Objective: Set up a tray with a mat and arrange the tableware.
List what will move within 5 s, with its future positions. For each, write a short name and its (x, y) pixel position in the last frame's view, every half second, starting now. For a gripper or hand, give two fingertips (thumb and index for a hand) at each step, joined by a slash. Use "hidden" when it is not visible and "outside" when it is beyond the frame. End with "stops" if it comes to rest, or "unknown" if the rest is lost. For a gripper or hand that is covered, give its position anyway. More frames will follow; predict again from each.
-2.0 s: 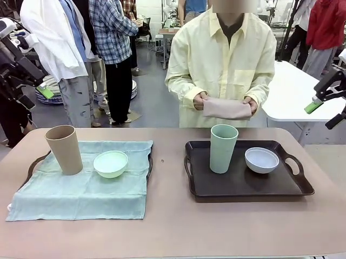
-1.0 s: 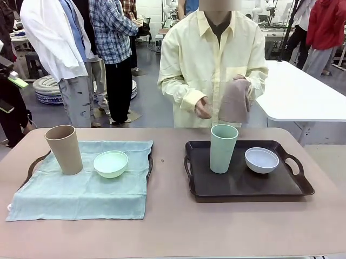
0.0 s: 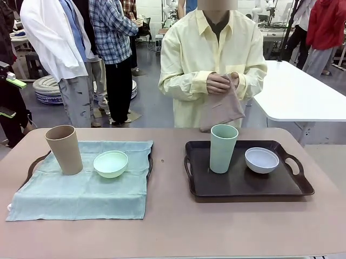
pinkish beige cloth mat: (222, 106) (222, 107) (223, 111) (221, 109) (225, 93) (220, 89) (214, 85) (210, 91) (213, 99) (222, 94) (227, 92)
hand on the left: (221, 76)/(230, 83) (220, 78)/(227, 86) (218, 85)/(225, 93) (203, 80)/(210, 87) (185, 74)/(191, 80) (196, 56)/(198, 62) (207, 37)/(205, 43) (223, 46)/(221, 52) (223, 59)/(221, 66) (214, 66)/(212, 72) (205, 68)/(205, 73)
hand on the right: (231, 74)/(229, 81) (226, 78)/(228, 83) (224, 85)/(228, 91) (248, 81)/(251, 87) (277, 73)/(274, 79) (263, 85)/(259, 92) (249, 97)/(245, 105) (228, 59)/(227, 66) (224, 60)/(225, 66) (236, 58)/(236, 64) (244, 59)/(243, 65)
robot's left gripper: (26, 89)/(15, 115) (26, 89)/(15, 115) (31, 89)/(20, 114) (89, 103)/(73, 108) (123, 126)/(112, 118) (125, 135)/(116, 126) (130, 134)/(122, 125) (173, 133)/(173, 116) (189, 141)/(191, 125) (200, 145)/(198, 130) (209, 154)/(206, 140)
robot's right gripper: outside outside outside outside/(340, 105) (332, 148)/(314, 148) (332, 156)/(314, 156) (328, 155)/(310, 156) (283, 151)/(266, 154) (270, 151)/(252, 154) (288, 148)/(269, 150) (295, 154)/(276, 155)

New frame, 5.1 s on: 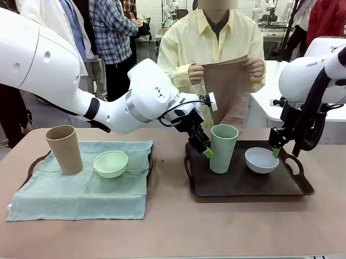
tall green cup: (223, 148) (223, 148) (223, 148) (223, 148) (224, 148) (225, 148) (228, 147) (228, 147) (232, 137) (244, 114) (251, 99)
pale blue bowl: (262, 160) (262, 160) (262, 160) (262, 160) (262, 160) (262, 160) (261, 160) (259, 161) (265, 153) (284, 133) (299, 118)
pinkish beige cloth mat: (227, 93) (210, 100) (211, 103) (213, 103) (212, 108) (211, 109) (211, 112) (214, 106) (211, 101) (208, 99) (216, 100)
hand on the left: (203, 67)/(204, 72) (215, 67)/(211, 72) (216, 70)/(216, 76) (216, 73)/(216, 78) (217, 77)/(216, 82) (215, 79)/(213, 84) (205, 81)/(208, 88) (177, 78)/(179, 84) (170, 78)/(173, 84) (171, 75)/(173, 81) (177, 75)/(179, 81)
hand on the right: (245, 59)/(243, 65) (231, 77)/(230, 83) (219, 71)/(217, 77) (221, 72)/(217, 79) (221, 78)/(218, 83) (220, 79)/(219, 85) (228, 83)/(226, 89) (255, 79)/(253, 87) (258, 76)/(255, 82) (260, 68)/(255, 74) (274, 69)/(268, 76)
robot's left gripper: (211, 155)/(207, 141) (209, 158)/(206, 143) (209, 158)/(206, 143) (212, 153)/(208, 138) (217, 157)/(213, 142) (223, 162)/(219, 147) (228, 158)/(227, 155) (228, 159)/(226, 152) (230, 157)/(227, 145) (244, 130)/(240, 115) (251, 115)/(245, 100)
robot's right gripper: (294, 156)/(276, 157) (284, 159)/(267, 160) (285, 159)/(268, 159) (285, 160)/(268, 161) (284, 162)/(267, 163) (278, 160)/(262, 161) (270, 161)/(268, 162) (270, 161)/(269, 161) (272, 159)/(271, 159) (301, 129)/(300, 129) (313, 115)/(312, 115)

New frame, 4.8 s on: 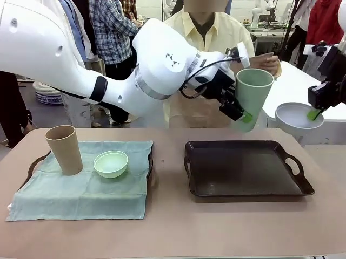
tall green cup: (251, 99) (252, 99) (252, 98) (252, 98) (252, 98) (252, 98) (252, 98) (251, 99) (244, 108) (237, 116) (234, 127)
pale blue bowl: (299, 119) (300, 118) (300, 117) (301, 115) (301, 115) (301, 115) (301, 115) (299, 118) (293, 128) (287, 139) (279, 148)
pinkish beige cloth mat: (210, 93) (223, 111) (237, 129) (250, 146) (251, 171) (250, 181) (249, 180) stops
hand on the left: (174, 65)/(177, 71) (181, 91)/(183, 97) (188, 117)/(188, 124) (195, 143)/(194, 151) (194, 167)/(191, 177) (189, 155)/(183, 166) (184, 136)/(180, 146) (183, 128)/(181, 137) outside outside outside
hand on the right: (267, 58)/(260, 64) (284, 86)/(280, 93) (301, 114)/(300, 122) (317, 142)/(320, 151) (325, 166)/(330, 178) (301, 153)/(304, 166) (279, 135)/(281, 144) (270, 127)/(272, 134) outside outside outside
robot's left gripper: (250, 119)/(245, 103) (251, 116)/(245, 101) (251, 117)/(245, 102) (251, 117)/(245, 102) (251, 117)/(245, 102) (251, 117)/(245, 102) (251, 117)/(245, 102) (251, 117)/(245, 102) (251, 117)/(245, 102) (241, 128)/(236, 114) (230, 154)/(226, 141)
robot's right gripper: (312, 118)/(311, 118) (313, 115)/(312, 115) (313, 115)/(312, 115) (313, 115)/(312, 115) (313, 115)/(312, 115) (313, 115)/(312, 115) (313, 115)/(312, 115) (313, 115)/(312, 115) (313, 115)/(312, 115) (304, 133)/(302, 133) (286, 158)/(285, 158)

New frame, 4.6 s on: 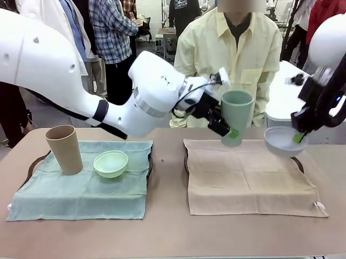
tall green cup: (236, 118) (234, 129) (232, 140) (231, 148) (230, 151) stops
pale blue bowl: (285, 141) (278, 150) (270, 160) (266, 166) (266, 169) stops
robot's left gripper: (237, 133)/(233, 119) (230, 157)/(226, 144) (230, 164)/(227, 150) (231, 164)/(229, 150) (229, 167)/(227, 152) (228, 165)/(225, 149) (210, 164)/(206, 151) (175, 148)/(161, 137) (156, 120)/(134, 109) (158, 117)/(135, 106) (158, 117)/(135, 107)
robot's right gripper: (299, 140)/(298, 140) (284, 160)/(283, 160) (278, 162)/(277, 162) (277, 166)/(276, 166) (285, 165)/(269, 166) (288, 161)/(275, 162) (309, 146)/(291, 150) (312, 135)/(294, 139) (315, 123)/(293, 125) stops

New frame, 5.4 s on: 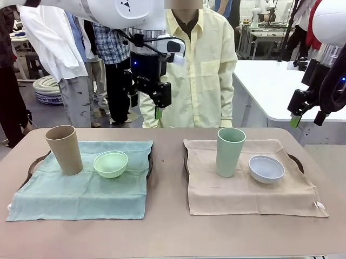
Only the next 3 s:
hand on the left: outside outside outside (174, 127)/(171, 129) (170, 125)/(168, 128) (166, 124)/(164, 126) (167, 125)/(164, 127)
robot's left gripper: (158, 117)/(135, 107) (137, 104)/(114, 96) (87, 93)/(65, 95) (45, 93)/(28, 105) (11, 88)/(0, 108) outside (2, 96)/outside
robot's right gripper: (317, 124)/(294, 126) (322, 124)/(299, 125) outside/(325, 111) outside outside outside outside

